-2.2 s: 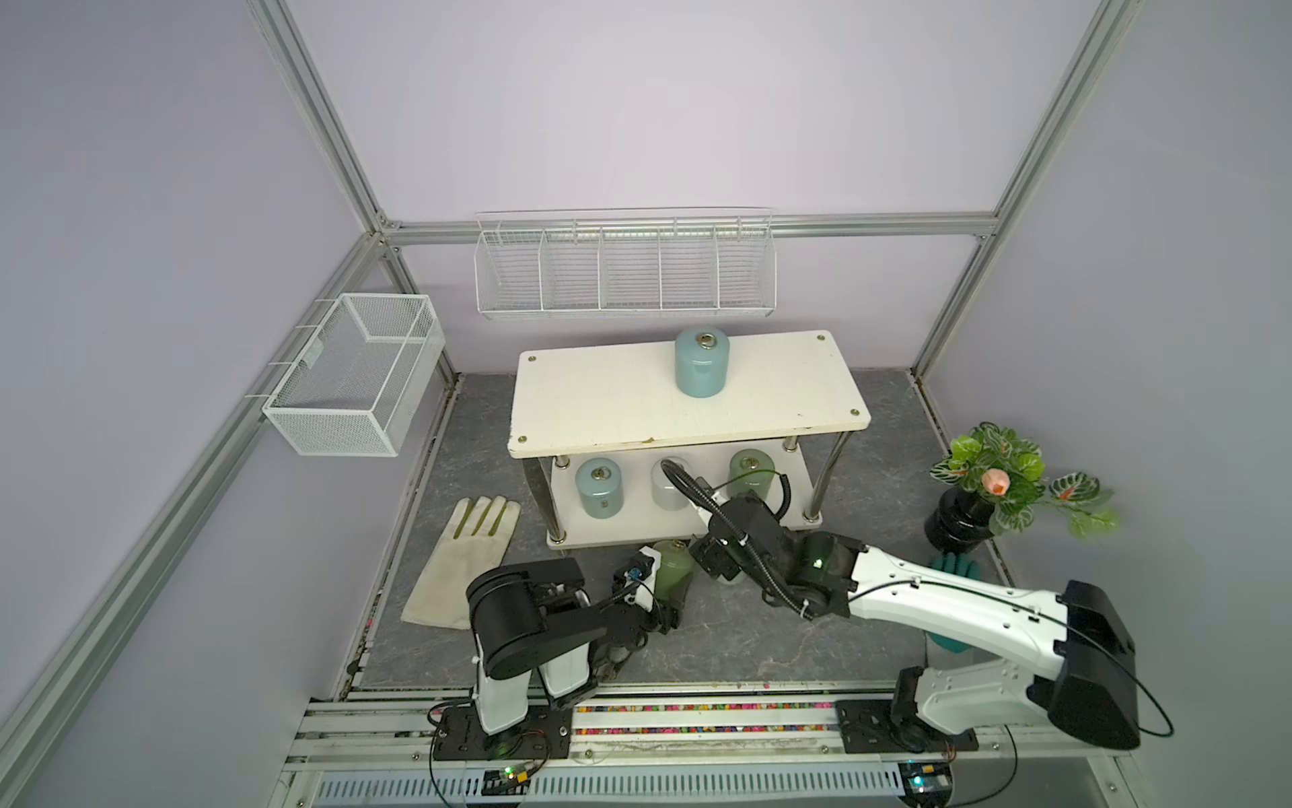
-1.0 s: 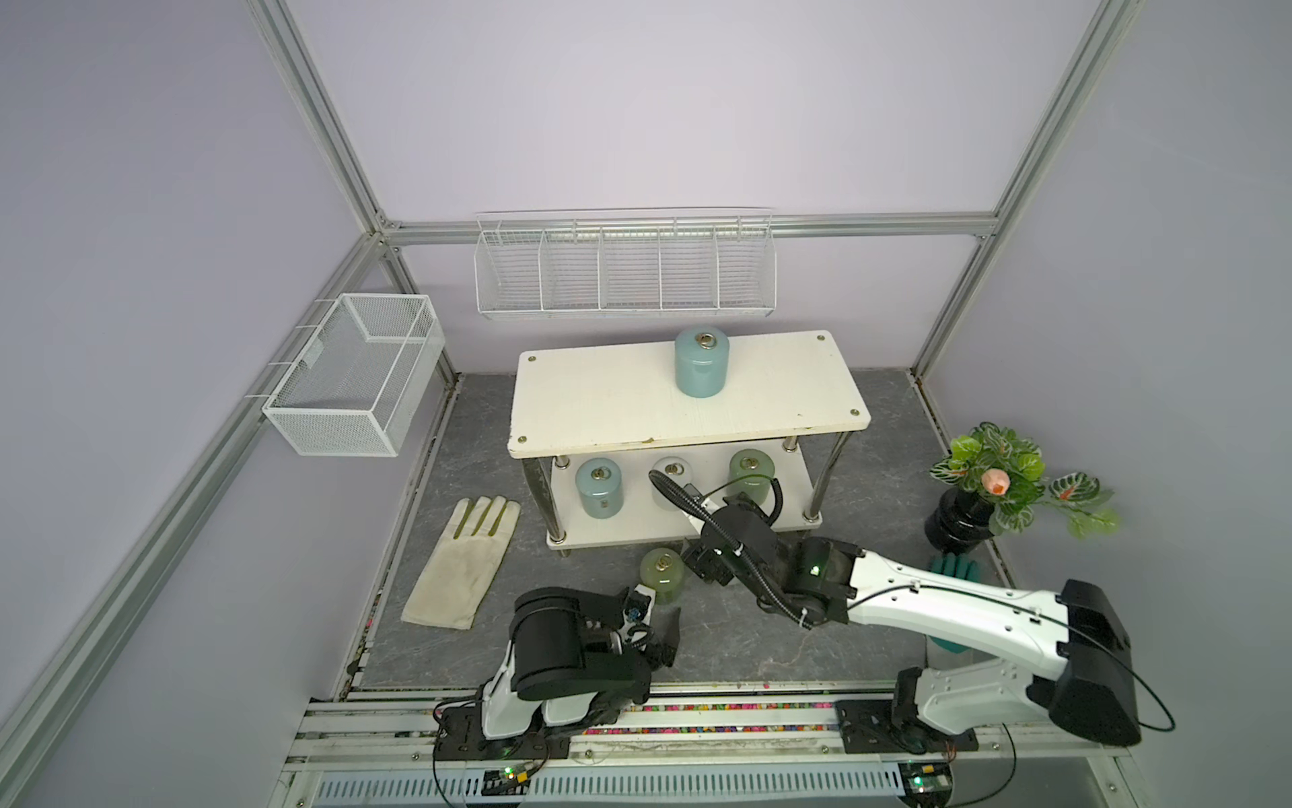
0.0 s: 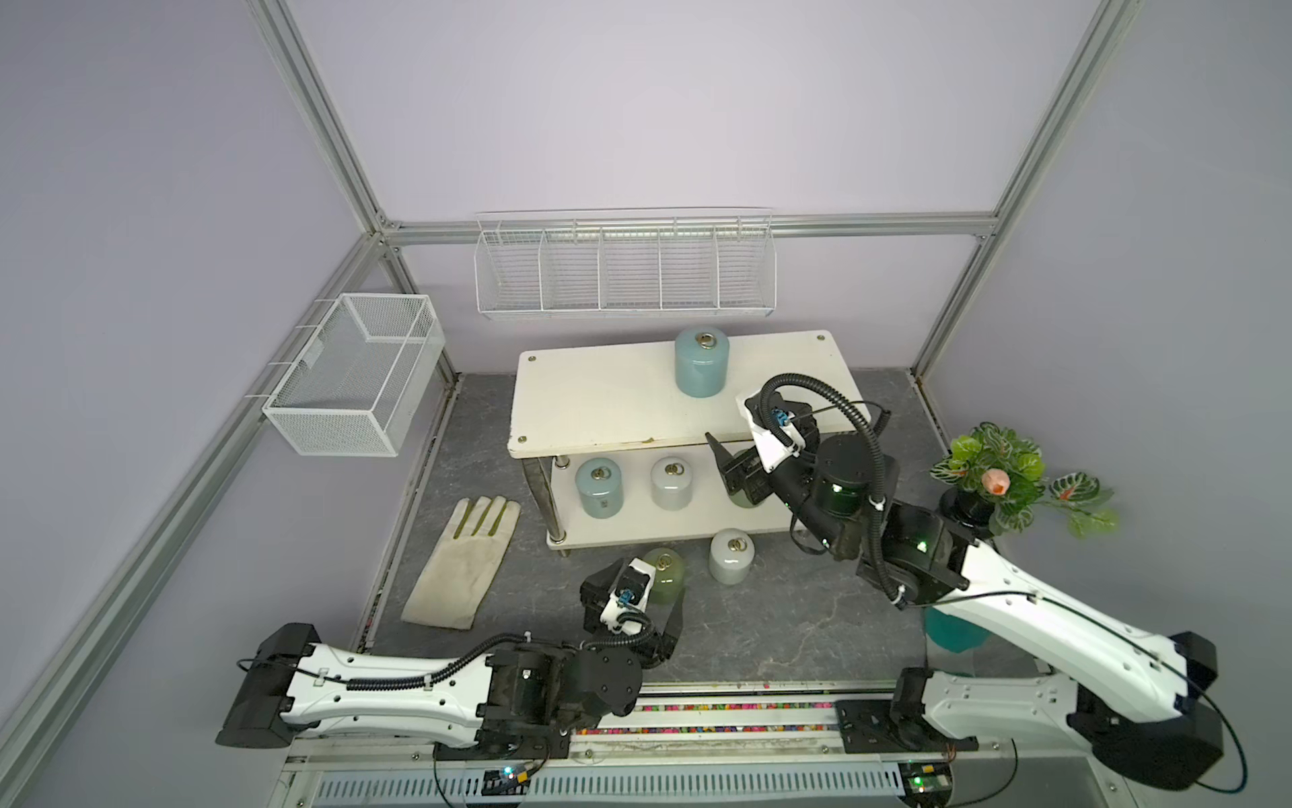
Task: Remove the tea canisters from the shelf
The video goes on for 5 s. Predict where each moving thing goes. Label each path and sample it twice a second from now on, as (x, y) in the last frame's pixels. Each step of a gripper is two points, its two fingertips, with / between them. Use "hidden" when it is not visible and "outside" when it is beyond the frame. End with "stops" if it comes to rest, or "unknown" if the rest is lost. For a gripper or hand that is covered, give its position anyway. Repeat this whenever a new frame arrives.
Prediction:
large blue tea canister: (701, 362) (701, 362) (701, 362) (699, 361) (698, 360) (705, 364) (714, 370) (750, 420) (776, 485) (799, 548) (813, 569)
robot's left gripper: (624, 560)/(682, 590) (605, 540)/(666, 573) (598, 535)/(660, 569) (596, 533)/(659, 564) (589, 529)/(652, 556) (586, 527)/(650, 552) (587, 523)/(651, 546) (613, 516)/(669, 545) (654, 527)/(697, 568) (670, 528)/(710, 572) (678, 529)/(718, 570)
robot's right gripper: (708, 435)/(761, 399) (694, 392)/(743, 360) (689, 369)/(736, 341) (674, 368)/(718, 342) (665, 363)/(712, 335) (671, 359)/(708, 337) (684, 376)/(722, 349) (716, 426)/(755, 394) (750, 500)/(787, 468) (771, 558)/(807, 535) (789, 570)/(826, 555)

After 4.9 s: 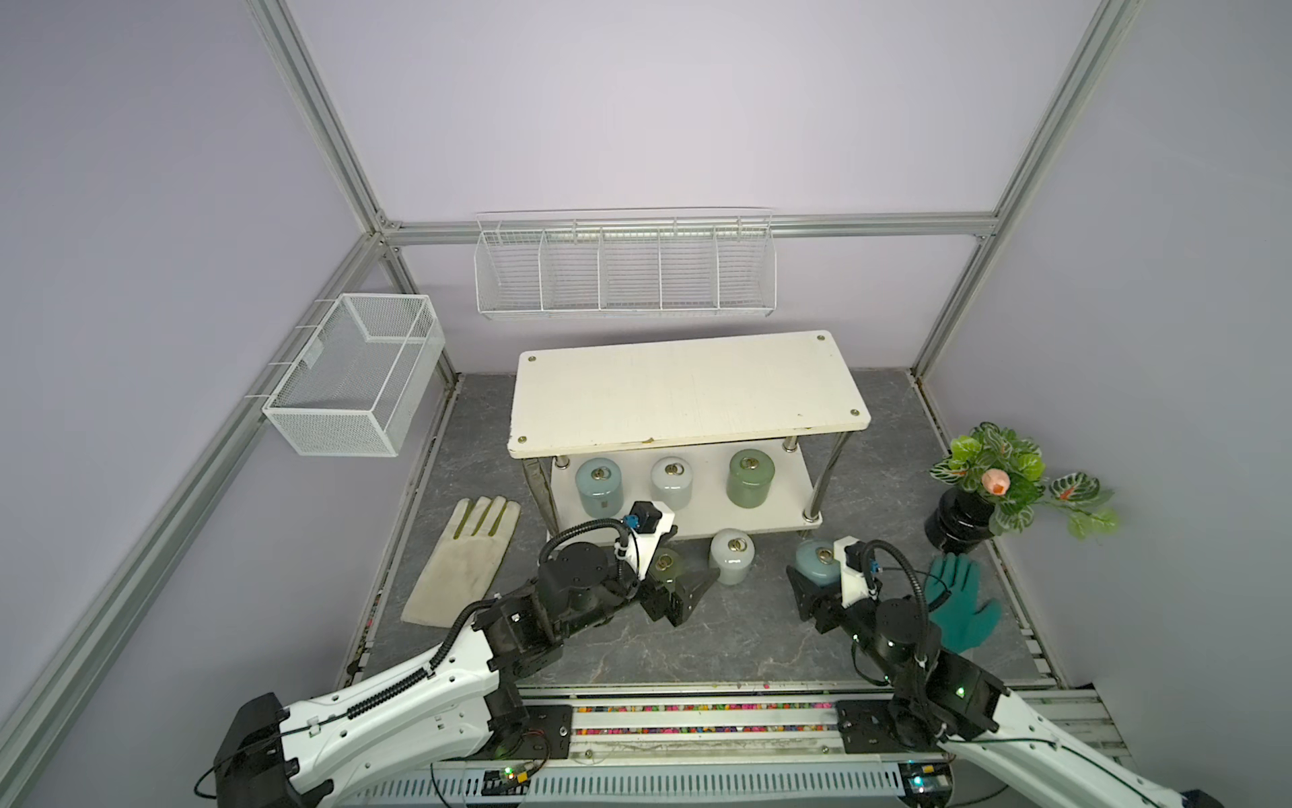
large blue tea canister: (818, 566) (799, 578) (791, 576) stops
robot's left gripper: (677, 530)/(717, 571) (681, 528)/(721, 569) (678, 525)/(719, 566) (676, 524)/(717, 564) (672, 522)/(714, 562) (672, 523)/(714, 563) (657, 522)/(700, 561) (653, 528)/(697, 565) (633, 525)/(683, 550) (599, 527)/(654, 537) (571, 545)/(626, 548)
robot's right gripper: (789, 567)/(826, 552) (778, 582)/(815, 568) (771, 576)/(808, 565) (765, 581)/(803, 568) (777, 569)/(818, 559) (768, 564)/(808, 555) (764, 561)/(807, 556) (766, 567)/(812, 561) (759, 556)/(806, 546) (767, 530)/(819, 520) (758, 530)/(809, 516)

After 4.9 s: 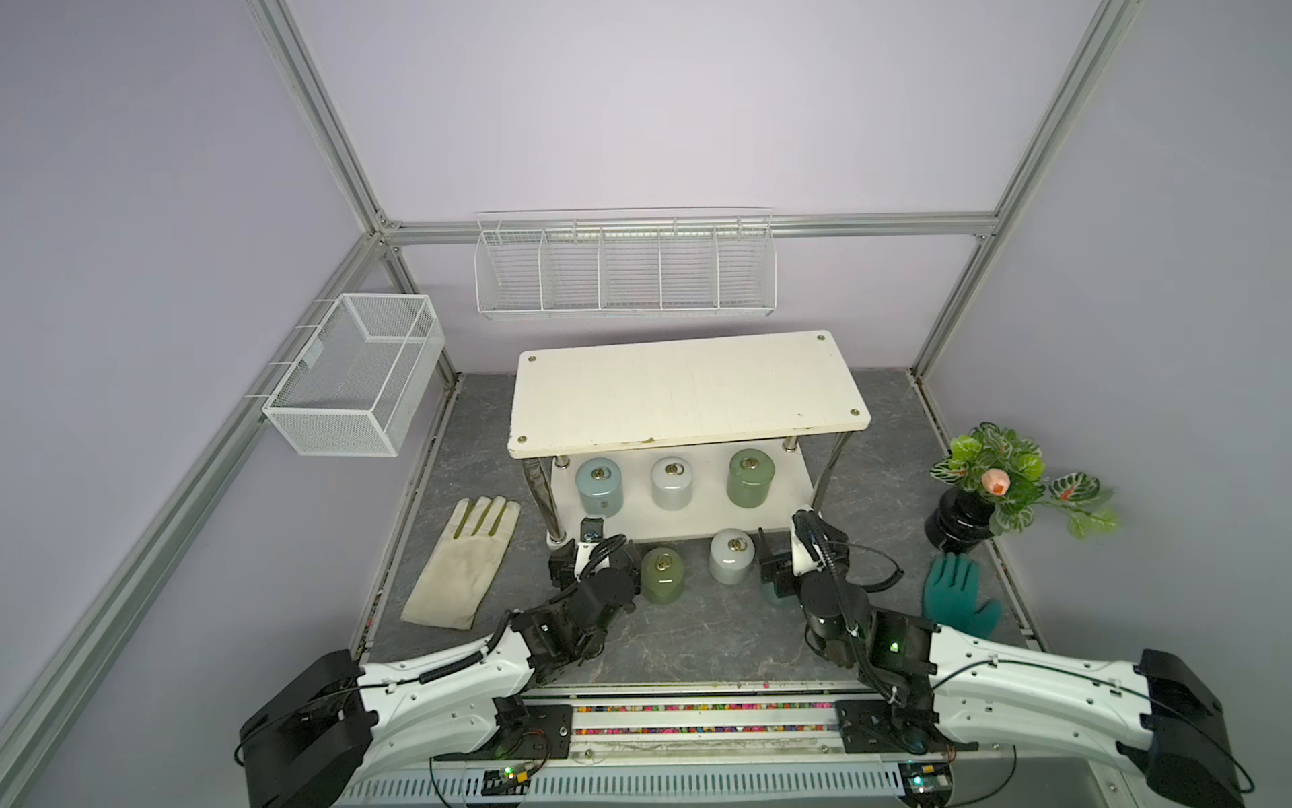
small blue tea canister: (600, 487) (600, 487) (600, 487) (601, 485) (602, 481) (601, 482) (597, 489) (595, 508) (591, 529) (585, 562) (583, 580)
robot's left gripper: (574, 542)/(629, 544) (575, 533)/(628, 534) (577, 507)/(630, 506) (583, 493)/(634, 491) (579, 482)/(627, 478) (583, 483)/(625, 479) (577, 490)/(620, 486) (583, 509)/(626, 506) (569, 532)/(614, 526) (565, 569)/(610, 566) (564, 584)/(612, 581)
robot's right gripper: (761, 530)/(812, 517) (748, 528)/(798, 512) (746, 526)/(796, 511) (747, 525)/(798, 509) (747, 523)/(797, 507) (747, 522)/(797, 507) (746, 523)/(796, 507) (745, 525)/(794, 509) (745, 525)/(794, 509) (737, 523)/(786, 505) (723, 523)/(771, 503)

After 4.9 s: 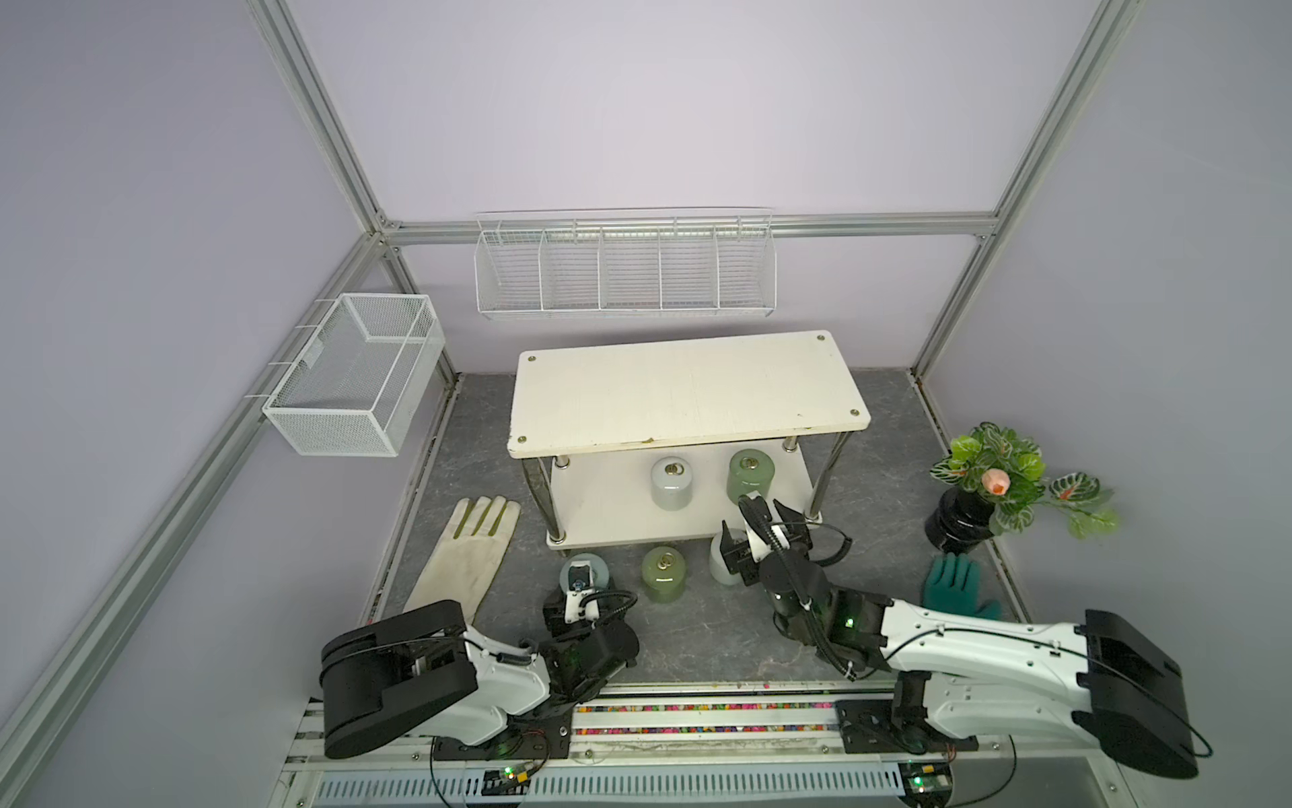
robot's left gripper: (564, 584)/(610, 581) (563, 583)/(616, 580) (561, 573)/(616, 566) (574, 551)/(630, 549) (609, 513)/(664, 522) (635, 495)/(686, 509) (644, 492)/(693, 506) (641, 483)/(690, 495) (640, 472)/(689, 483) stops

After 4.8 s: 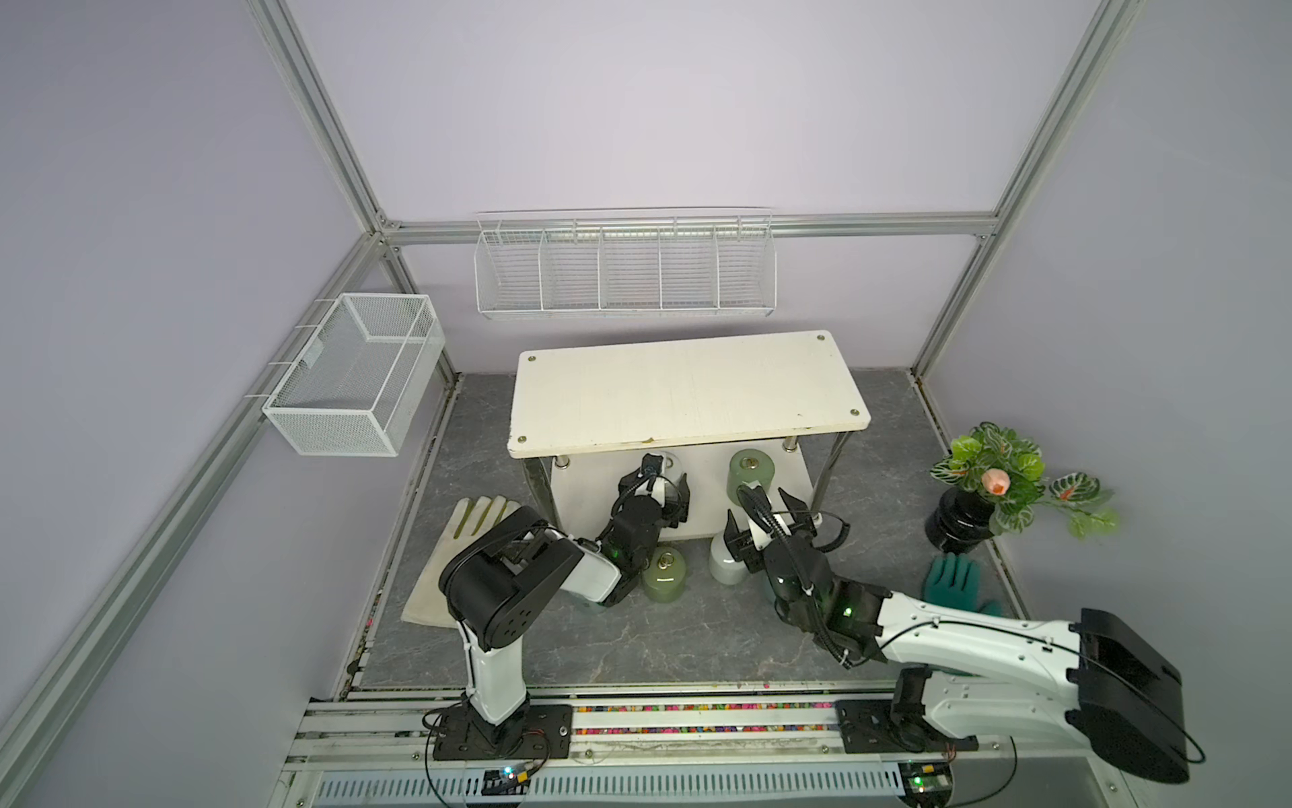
white tea canister: (664, 479) (668, 479) (672, 481) (679, 516) (701, 569) (715, 592) (726, 595) (729, 598) stops
robot's left gripper: (645, 469)/(685, 477) (643, 470)/(682, 478) (652, 463)/(692, 476) (666, 509)/(706, 531) (690, 555)/(726, 585) (705, 581)/(738, 611) (718, 579)/(752, 610) (720, 570)/(761, 607) (733, 569)/(775, 609) (727, 546)/(774, 582) (723, 491)/(771, 518)
robot's right gripper: (730, 512)/(778, 491) (728, 511)/(776, 490) (731, 508)/(779, 488) (741, 490)/(792, 476) (750, 480)/(802, 468) (759, 483)/(812, 471) (759, 482)/(812, 470) (759, 479)/(812, 467) (765, 477)/(818, 466) (778, 475)/(833, 467) (797, 466)/(855, 462)

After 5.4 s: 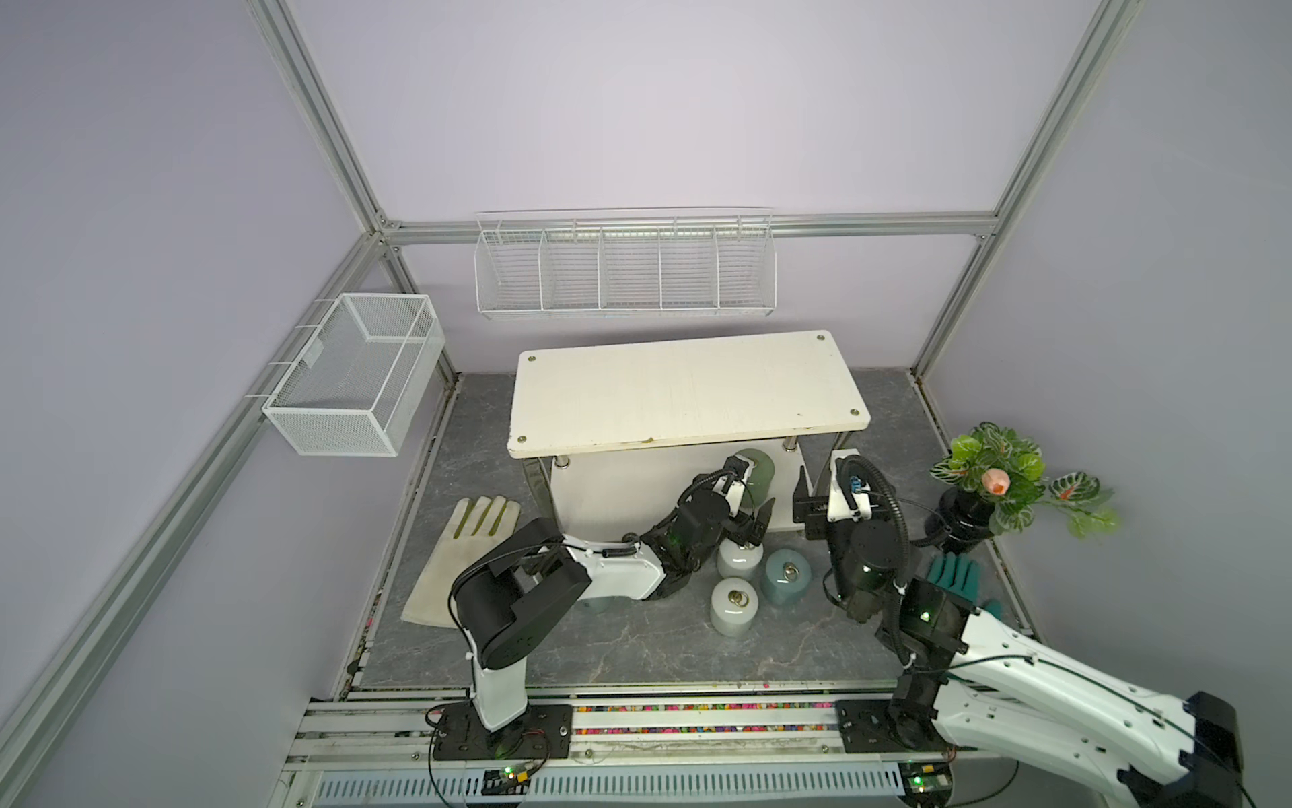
large green tea canister: (749, 479) (749, 478) (751, 477) (749, 475) (747, 476) (745, 478) (733, 503) (713, 543) (687, 586) (680, 599) (690, 604)
robot's left gripper: (728, 477)/(774, 503) (729, 464)/(774, 488) (734, 455)/(778, 478) (737, 454)/(776, 474) (734, 455)/(772, 474) (728, 457)/(767, 478) (718, 478)/(759, 504) (694, 512)/(737, 542) (673, 563)/(714, 595) (666, 575)/(706, 604) (680, 577)/(719, 606)
robot's right gripper: (802, 469)/(861, 464) (799, 474)/(856, 468) (791, 477)/(847, 469) (792, 476)/(848, 468) (790, 476)/(846, 468) (790, 476)/(846, 468) (785, 477)/(839, 467) (781, 479)/(835, 469) (778, 483)/(831, 473) (767, 491)/(819, 478) (759, 488)/(810, 475)

